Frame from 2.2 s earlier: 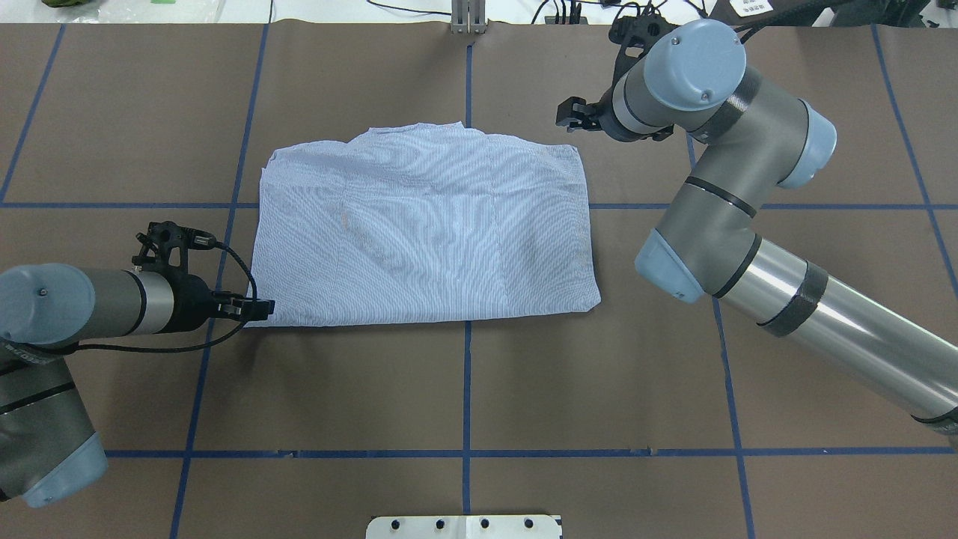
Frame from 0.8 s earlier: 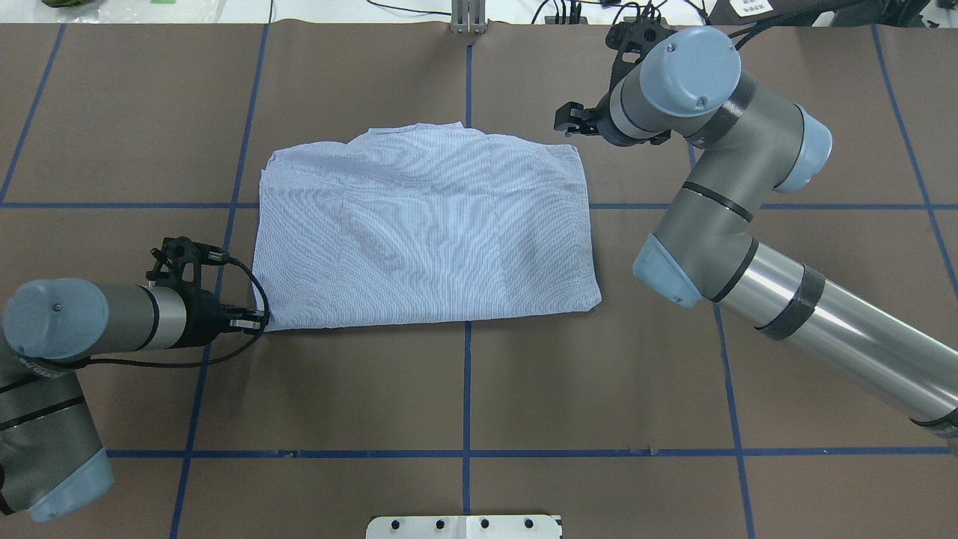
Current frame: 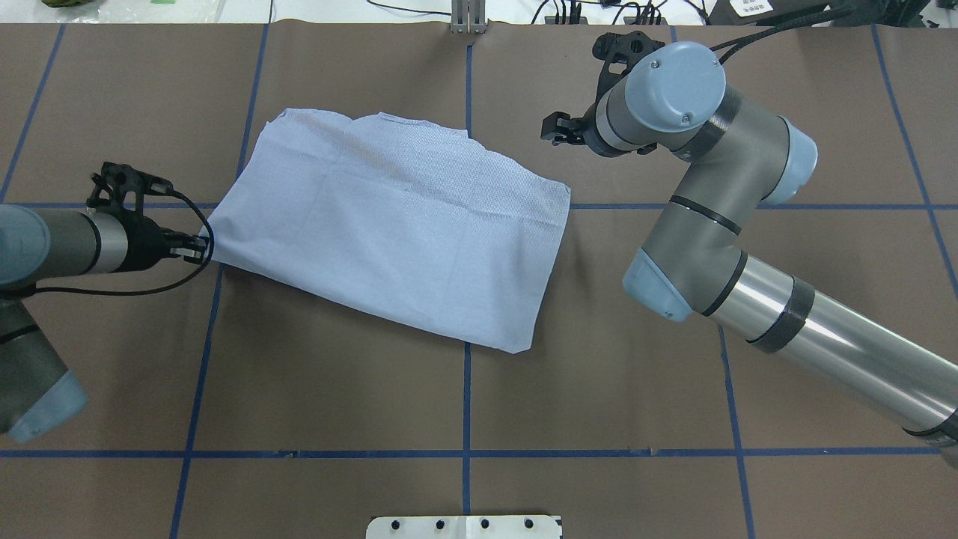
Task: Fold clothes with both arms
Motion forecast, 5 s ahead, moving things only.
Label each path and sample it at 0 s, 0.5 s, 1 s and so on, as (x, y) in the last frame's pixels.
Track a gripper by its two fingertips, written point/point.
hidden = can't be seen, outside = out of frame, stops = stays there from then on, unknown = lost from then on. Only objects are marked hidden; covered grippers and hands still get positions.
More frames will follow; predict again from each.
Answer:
light blue striped shirt: (394, 225) (352, 207) (343, 192) stops
robot's left gripper: (208, 240)/(208, 240) (193, 132)/(193, 132) (230, 70)/(231, 70) (209, 79)/(239, 91) (195, 85)/(243, 105) (195, 87)/(243, 107) stops
robot's right gripper: (557, 139)/(612, 147) (526, 155)/(582, 166) (478, 173)/(534, 188) (445, 212)/(501, 235) (424, 254)/(474, 283) (404, 253)/(452, 281) (405, 252)/(450, 280) (407, 260)/(450, 287) (412, 267)/(437, 283) (413, 272)/(421, 278) (408, 266)/(409, 267)

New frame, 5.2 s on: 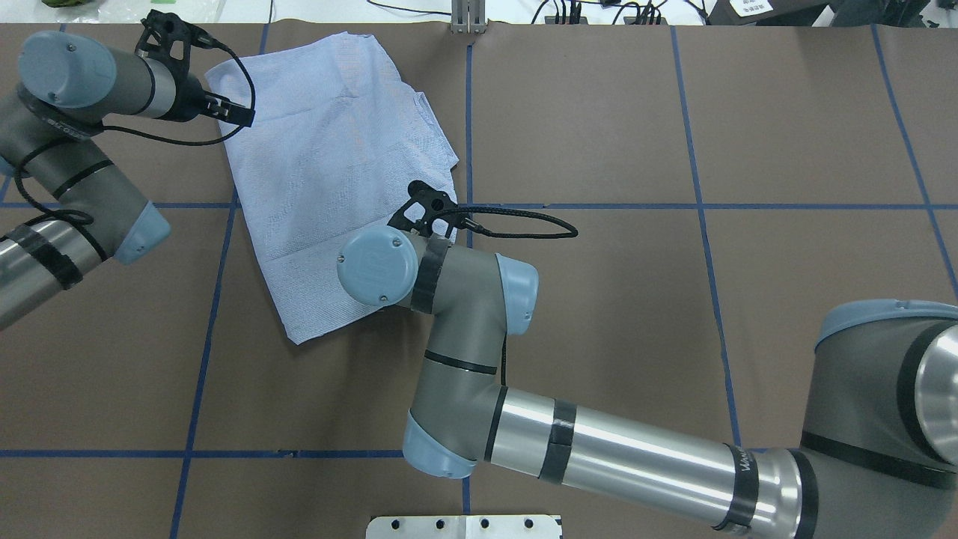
light blue striped shirt: (343, 187) (351, 191) (352, 192) (352, 192) (352, 192) (352, 192) (352, 192) (352, 192) (352, 192) (354, 193) (363, 199)
robot's left gripper: (206, 99)/(253, 118) (210, 162)/(257, 165) (258, 262)/(303, 247) (293, 307)/(332, 284) (310, 326)/(348, 303) (322, 343)/(359, 321) (333, 342)/(355, 328) (330, 343)/(353, 330) (331, 344)/(351, 332) (340, 338)/(341, 338) (354, 337)/(354, 337)
robot's right gripper: (417, 258)/(419, 259) (444, 258)/(445, 259) (444, 258)/(445, 259) (443, 258)/(445, 258) (442, 257)/(444, 258) (442, 257)/(444, 258) (441, 257)/(443, 258) (440, 256)/(442, 258) (441, 257)/(442, 258) (441, 257)/(443, 258) (465, 263)/(467, 264)

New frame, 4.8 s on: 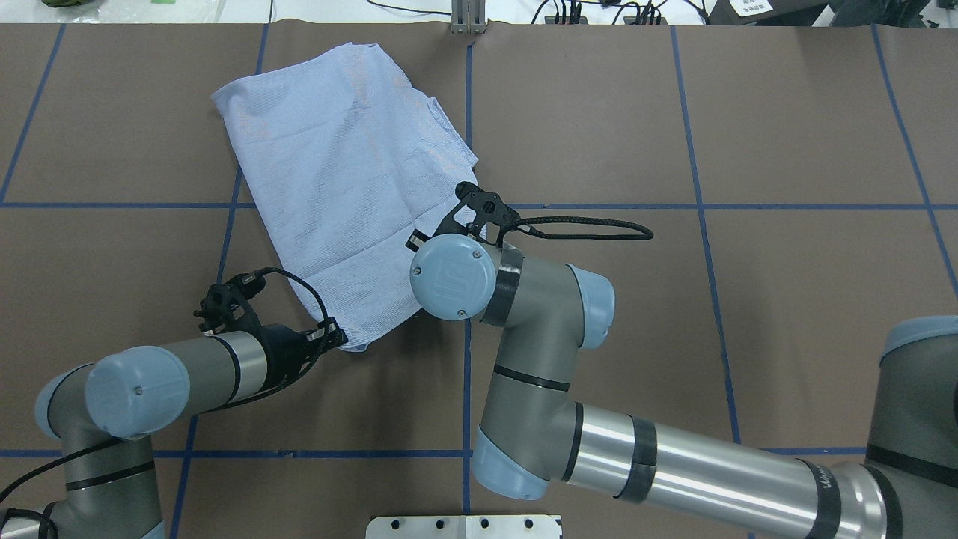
light blue striped shirt: (356, 195) (381, 216) (423, 278) (435, 296) (434, 282) (428, 269) (427, 253) (426, 249) stops
robot's left gripper: (347, 336)/(347, 336) (363, 344)/(363, 344) (375, 365)/(375, 364) (365, 382)/(365, 381) (366, 327)/(367, 327) (341, 228)/(342, 228) (329, 189)/(329, 189) (324, 188)/(325, 188) (303, 181)/(335, 182) (180, 176)/(239, 195) outside
robot's right gripper: (450, 259)/(452, 260) (494, 294)/(495, 295) (506, 362)/(508, 363) (525, 377)/(527, 378) (504, 306)/(506, 307) (472, 221)/(474, 222) (447, 177)/(449, 177) (445, 165)/(448, 166) (426, 138)/(469, 151) (537, 135)/(599, 141) (772, 144)/(844, 128)

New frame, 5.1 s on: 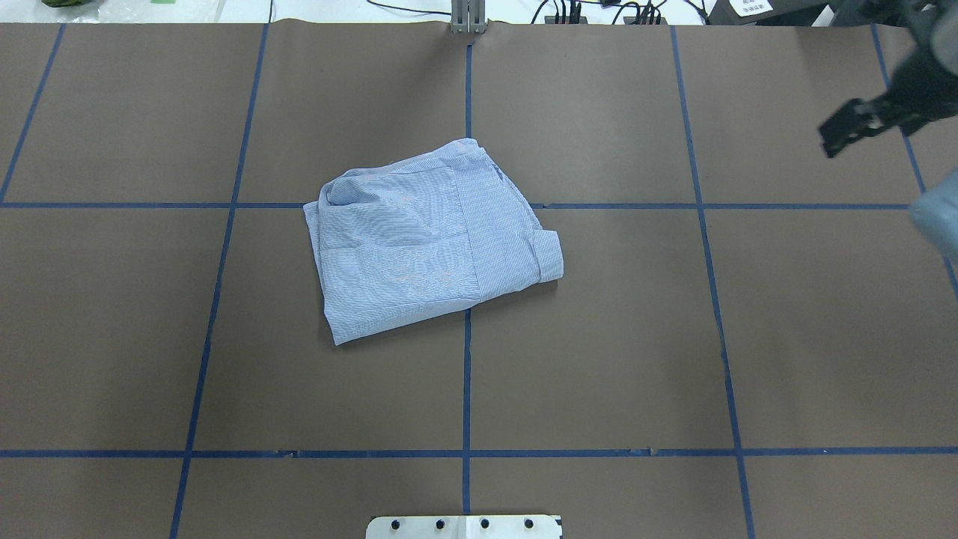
robot's right gripper: (823, 149)/(895, 130) outside outside outside outside outside outside outside stops

